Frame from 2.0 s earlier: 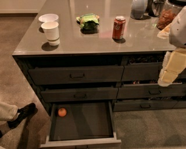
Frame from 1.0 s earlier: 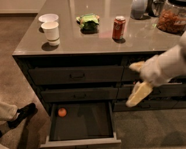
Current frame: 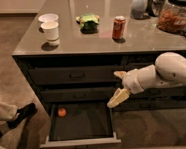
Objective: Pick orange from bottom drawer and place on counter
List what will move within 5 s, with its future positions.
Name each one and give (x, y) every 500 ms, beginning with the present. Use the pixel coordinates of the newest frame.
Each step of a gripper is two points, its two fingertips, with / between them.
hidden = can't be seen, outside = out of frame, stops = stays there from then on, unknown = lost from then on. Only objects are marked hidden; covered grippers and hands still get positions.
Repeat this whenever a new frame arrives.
robot gripper: (109, 106)/(114, 73) (101, 109)/(106, 77) (89, 115)/(95, 86) (75, 123)/(81, 96) (62, 128)/(70, 104) (53, 131)/(62, 109) (53, 130)/(62, 108) (55, 126)/(66, 105) (59, 121)/(69, 102) (62, 119)/(71, 102) (63, 120)/(71, 103)

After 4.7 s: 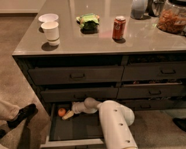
orange: (62, 112) (62, 112) (62, 112) (62, 113) (61, 115) (59, 116) (60, 117) (62, 115) (68, 111) (72, 115) (75, 118)
robot gripper: (63, 119)/(72, 102) (62, 121)/(70, 104) (60, 124)/(68, 106) (58, 126)/(65, 108) (56, 126)/(61, 109) (56, 123)/(59, 111) (56, 122)/(59, 112) (59, 121)/(61, 110) (65, 116)/(67, 106) (69, 121)/(71, 109) (72, 125)/(73, 112)

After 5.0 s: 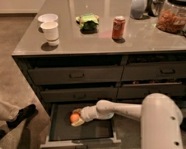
orange: (75, 118) (73, 116) (68, 108) (64, 99) (64, 97) (63, 81) (60, 63) (57, 45) (59, 38) (64, 34) (68, 35)
robot gripper: (72, 125)/(73, 112) (69, 124)/(70, 109) (63, 116)/(65, 100) (59, 108)/(60, 92) (59, 106)/(61, 90) (58, 91)/(59, 74) (56, 73)/(57, 56) (53, 56)/(54, 38) (56, 48)/(57, 32) (60, 43)/(61, 28) (64, 44)/(66, 30)

